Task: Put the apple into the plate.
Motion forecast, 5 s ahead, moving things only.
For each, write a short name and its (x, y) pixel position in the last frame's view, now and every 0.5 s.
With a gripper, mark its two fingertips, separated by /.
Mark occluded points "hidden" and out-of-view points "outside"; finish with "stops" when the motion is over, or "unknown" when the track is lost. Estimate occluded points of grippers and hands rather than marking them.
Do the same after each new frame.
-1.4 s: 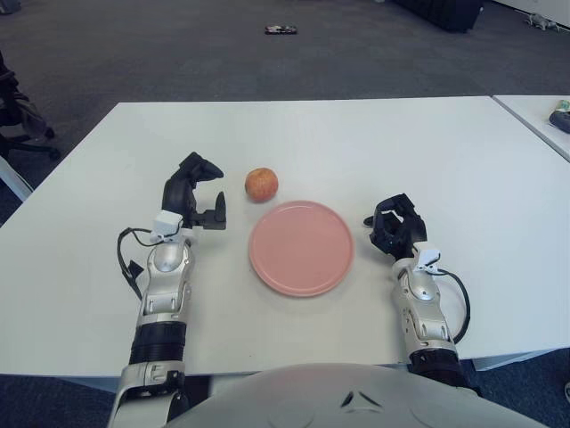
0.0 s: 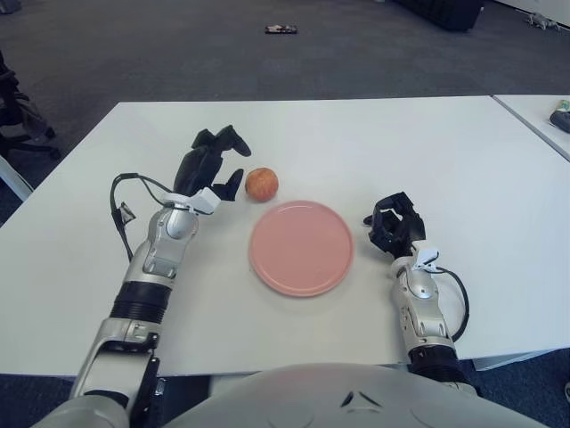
left gripper: (242, 169)/(249, 154) (248, 181)/(255, 149) (254, 192)/(261, 143) (259, 202)/(266, 140) (260, 203)/(268, 144) (259, 204)/(270, 148) (262, 203)/(277, 150) (266, 203)/(285, 151) (270, 202)/(292, 155) (273, 202)/(296, 159) (272, 201)/(291, 161)

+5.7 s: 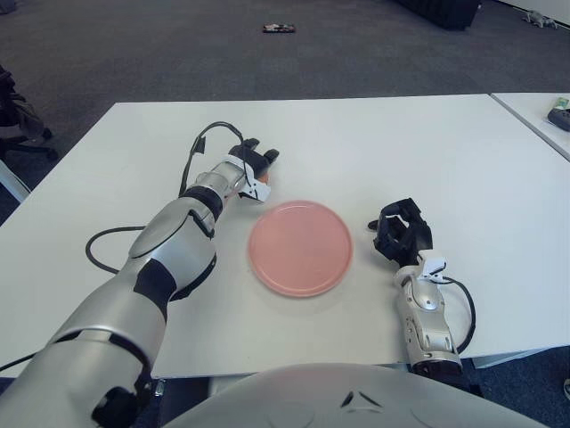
red apple: (253, 177) (250, 176) (246, 175) (242, 176) (241, 176) (241, 178) (243, 180) (245, 179) (251, 178) (261, 181) (264, 191)
left gripper: (264, 195)/(279, 153) (263, 193)/(275, 152) (268, 193)/(267, 149) (262, 183)/(255, 155) (258, 178)/(254, 162) (257, 175)/(254, 164) (258, 175)/(257, 165) (260, 175)/(259, 165) (263, 165)/(264, 157) (268, 145)/(272, 139) (278, 136)/(282, 130)

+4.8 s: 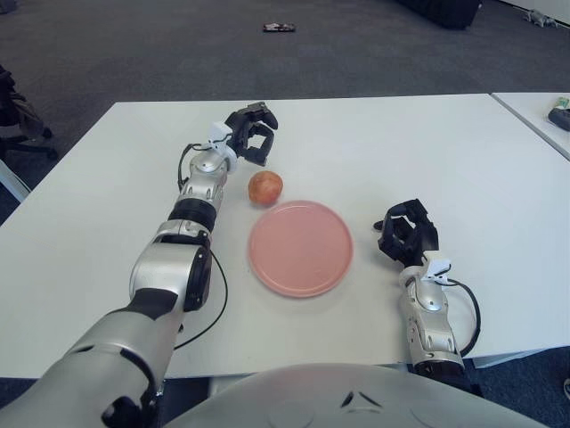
left gripper: (272, 133)/(276, 128) (286, 141)/(289, 135) (287, 156)/(292, 150) (267, 177)/(272, 170) (239, 180)/(263, 139) (240, 192)/(273, 138) (244, 201)/(282, 152) (247, 210)/(290, 165) (253, 211)/(295, 168) (260, 211)/(299, 168) (263, 209)/(300, 167)

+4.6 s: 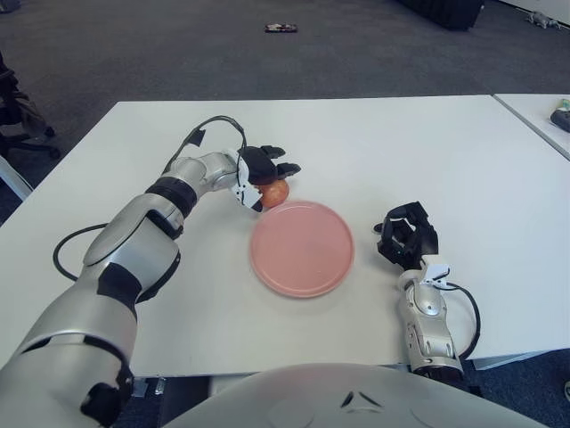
red apple: (272, 191) (271, 189) (271, 187) (269, 185) (265, 183) (262, 182) (260, 182) (258, 183) stops
left gripper: (261, 210)/(300, 169) (264, 209)/(300, 166) (267, 207)/(299, 164) (268, 205)/(297, 162) (265, 203)/(289, 159) (263, 201)/(283, 163) (261, 200)/(279, 170) (259, 200)/(276, 177) (259, 200)/(275, 176) (259, 199)/(273, 173) (259, 197)/(272, 171)
right gripper: (387, 219)/(388, 214) (388, 220)/(391, 215) (390, 222)/(393, 216) (391, 223)/(394, 218) (392, 224)/(395, 219) (394, 225)/(397, 220) stops

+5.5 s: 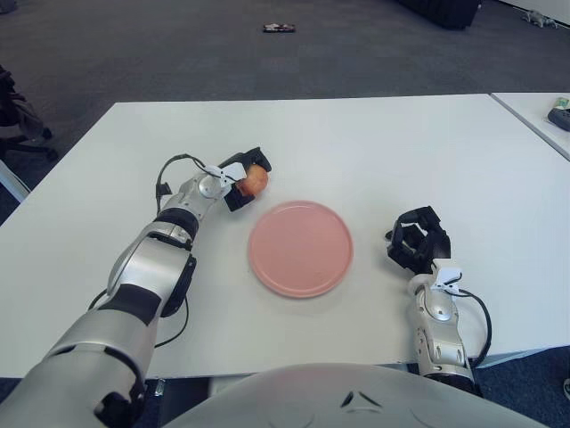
red apple: (252, 179) (255, 160) (267, 164) (286, 186) (297, 226) (303, 246) (306, 243) (307, 242) (311, 240) (318, 240) (320, 250)
left gripper: (255, 196)/(270, 170) (256, 179)/(275, 150) (264, 184)/(290, 156) (279, 207)/(315, 183) (284, 245)/(327, 231) (291, 263)/(332, 256) (294, 261)/(335, 255) (294, 259)/(335, 252) (297, 259)/(338, 241) (301, 257)/(343, 213) (294, 244)/(339, 182)

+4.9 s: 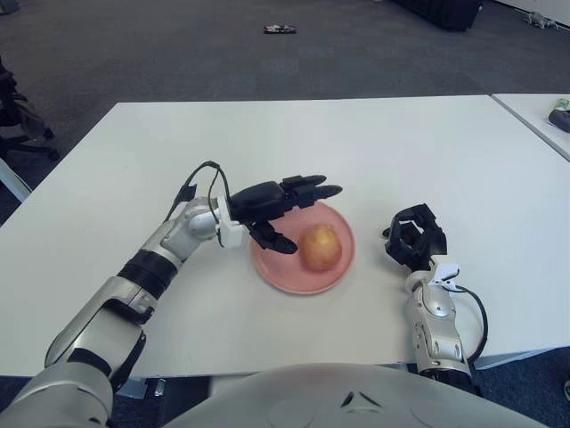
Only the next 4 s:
red apple: (320, 247) (322, 261) (321, 246) (320, 248) (321, 258) (318, 253) (319, 248) stops
left gripper: (297, 250)/(342, 189) (286, 223)/(326, 154) (265, 178)/(288, 128) (173, 175)/(235, 140) (185, 186)/(243, 161) (212, 189)/(240, 179) (224, 195)/(237, 192) (228, 201)/(236, 198) (233, 206)/(235, 200)

